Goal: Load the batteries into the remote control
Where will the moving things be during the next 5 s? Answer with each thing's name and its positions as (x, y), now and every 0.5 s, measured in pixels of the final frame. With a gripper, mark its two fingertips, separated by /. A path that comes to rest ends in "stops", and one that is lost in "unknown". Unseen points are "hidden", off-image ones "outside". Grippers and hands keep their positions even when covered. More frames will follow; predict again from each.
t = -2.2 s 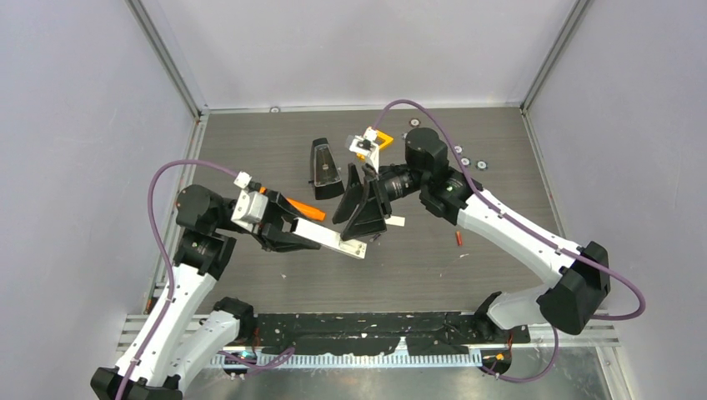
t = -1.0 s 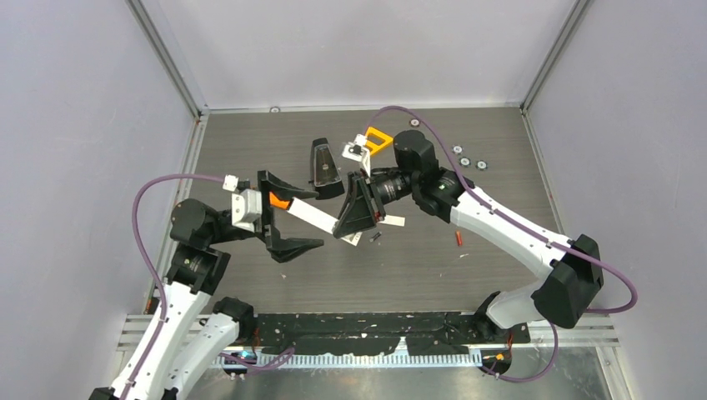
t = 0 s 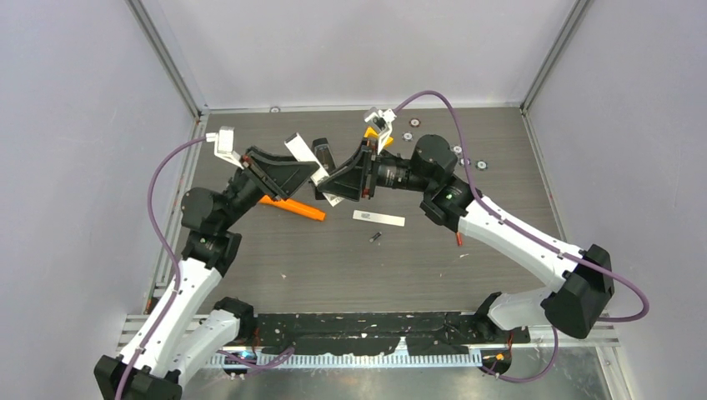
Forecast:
white remote control: (314, 170) (309, 173) (306, 180) (306, 188) (305, 191) (305, 193) (304, 191) (304, 189) (309, 185) (305, 178) (303, 178)
small black battery: (376, 236) (376, 236) (376, 236) (376, 236) hidden hidden hidden hidden (361, 179) (322, 182) (315, 191)
robot's left gripper: (313, 157)/(316, 161) (316, 159)/(317, 160) (307, 171)/(310, 173) (307, 181)/(311, 182) (306, 185)/(311, 187) (307, 185)/(311, 187) (305, 183)/(309, 185) (305, 181)/(309, 182) (309, 176)/(311, 177) (305, 168)/(305, 168) (303, 168)/(303, 167)
robot's right gripper: (319, 186)/(321, 180) (314, 184)/(325, 171) (365, 180)/(384, 176) (370, 234)/(387, 220) (368, 242)/(377, 221) (373, 242)/(378, 226) (373, 238)/(375, 231) (371, 228)/(373, 226) (361, 172)/(364, 170) (319, 172)/(321, 170) (310, 180)/(313, 178)

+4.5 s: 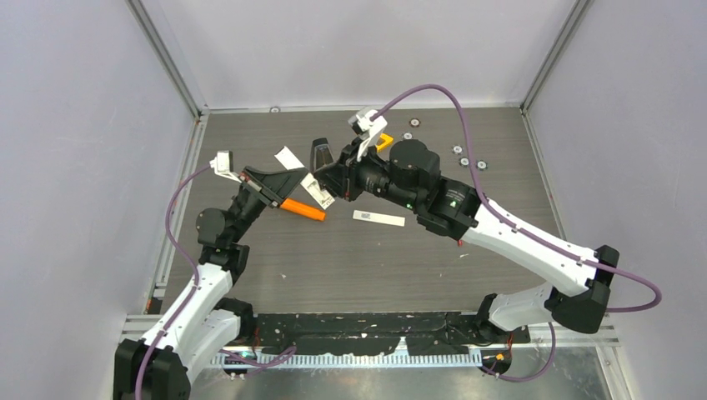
small black battery: (318, 182) (315, 192) (315, 193) hidden hidden hidden (318, 199) stops
robot's right gripper: (316, 173)/(319, 171) (310, 181)/(313, 178) (308, 184)/(310, 181) (309, 188)/(312, 185) (307, 195)/(315, 186) (303, 189)/(329, 168) (307, 181)/(331, 175) (303, 191)/(319, 189) stops

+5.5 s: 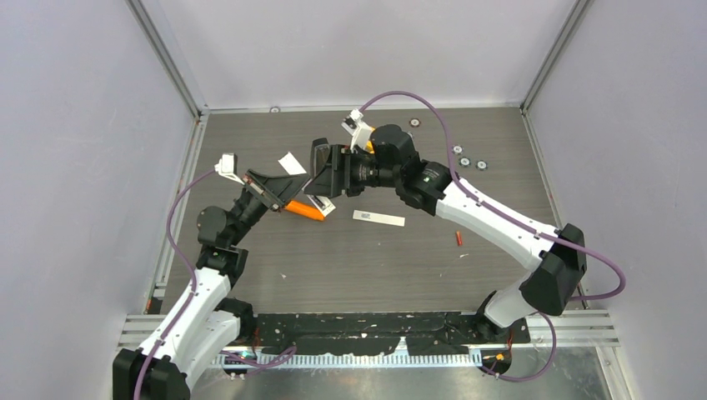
white remote control: (307, 185) (305, 181) (304, 180) (304, 180) (303, 182) (297, 185) (249, 185) (244, 190) (248, 191) (267, 189) (305, 181)
small black battery: (318, 202) (318, 199) (317, 198) (314, 217) (306, 257) (307, 242) (311, 240) (313, 241) hidden hidden (328, 171)
robot's left gripper: (307, 174)/(306, 173) (305, 172)/(305, 170) (304, 171)/(303, 170) (304, 171)/(303, 170) (304, 172)/(303, 170) (295, 178)/(298, 176) (243, 178)/(249, 175) (239, 184)/(245, 181) (241, 185)/(248, 182) (262, 183)/(268, 181) (307, 174)/(308, 172)
robot's right gripper: (306, 191)/(321, 189) (312, 187)/(329, 184) (320, 189)/(333, 186) (304, 191)/(324, 192) (299, 189)/(317, 192) (327, 188)/(350, 183) (308, 228)/(323, 220) (304, 236)/(316, 229) (313, 238)/(316, 236) (338, 203)/(341, 202) (334, 167)/(337, 166)

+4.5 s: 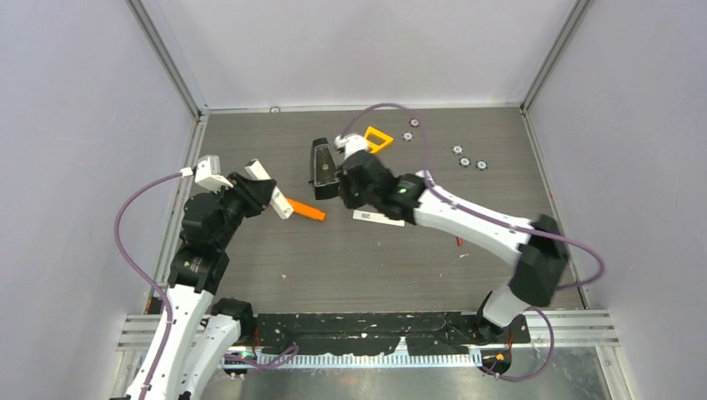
white remote control: (270, 189) (308, 180) (305, 171) stops
small black battery: hidden (328, 171) (315, 180) hidden hidden hidden (315, 188) stops
robot's left gripper: (267, 182)/(273, 180) (308, 172)/(308, 170) (307, 162)/(305, 160) stops
robot's right gripper: (341, 195)/(344, 193) (331, 169)/(334, 167) (312, 173)/(315, 171) (309, 179)/(312, 177) (311, 182)/(314, 178) (309, 190)/(318, 181) (305, 176)/(331, 159) (298, 176)/(322, 174) (298, 181)/(312, 183) (299, 184)/(309, 187) (299, 185)/(306, 187)

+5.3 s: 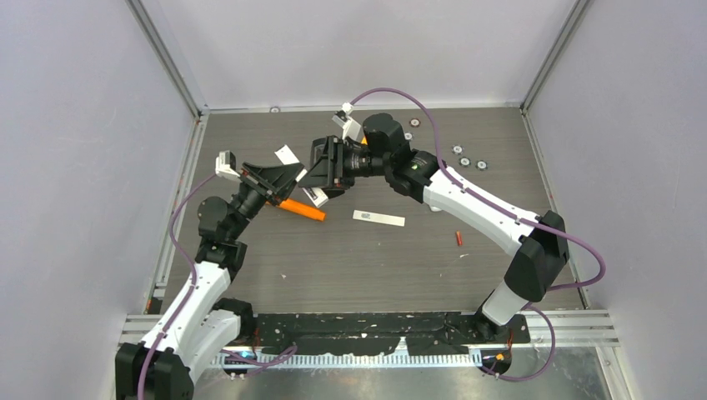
white remote control: (302, 176) (302, 177) (304, 183) (307, 185) stops
small red battery: (458, 239) (458, 239) (458, 239) (458, 239) (458, 239) (458, 239) (458, 239) (458, 239) (458, 239) (456, 238) (423, 222)
robot's left gripper: (302, 167)/(301, 163) (302, 168)/(300, 165) (306, 174)/(306, 173) stops
robot's right gripper: (300, 186)/(307, 188) (298, 182)/(316, 185) (335, 177)/(354, 173) (314, 207)/(324, 197) (311, 202)/(320, 195) (312, 198)/(316, 195) (312, 191)/(326, 183) (410, 190)/(433, 196) (449, 229)/(469, 235) (454, 236)/(461, 239) (448, 234)/(450, 234)

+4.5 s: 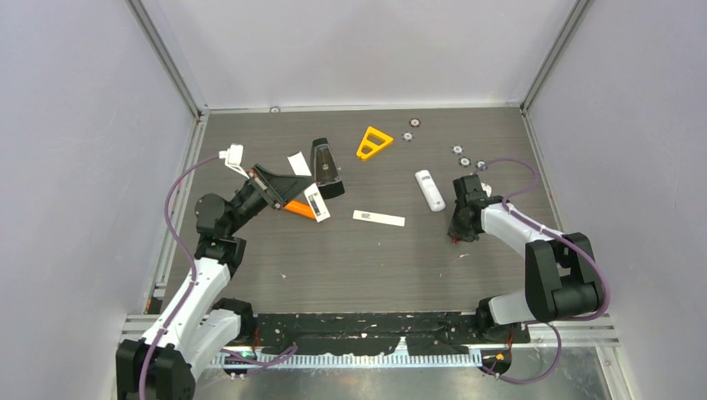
white remote control: (309, 187) (310, 188) (311, 189) (318, 204) (321, 208) stops
small black battery: (315, 204) (315, 206) (316, 208) (320, 220) (324, 223) stops
small red battery: (456, 238) (420, 221) (384, 204) (356, 201) (347, 206) (344, 215) (341, 220) stops
robot's left gripper: (311, 176)/(312, 176) (310, 175)/(310, 175) (314, 180)/(314, 179) (320, 192)/(320, 191) (329, 201)/(329, 198) (325, 201)/(325, 197) stops
robot's right gripper: (454, 236)/(460, 238) (445, 231)/(447, 232) (383, 201)/(384, 200) (352, 199)/(353, 197) (345, 218)/(346, 217) (341, 219)/(343, 217) (339, 220)/(341, 219) (335, 219)/(338, 218) stops

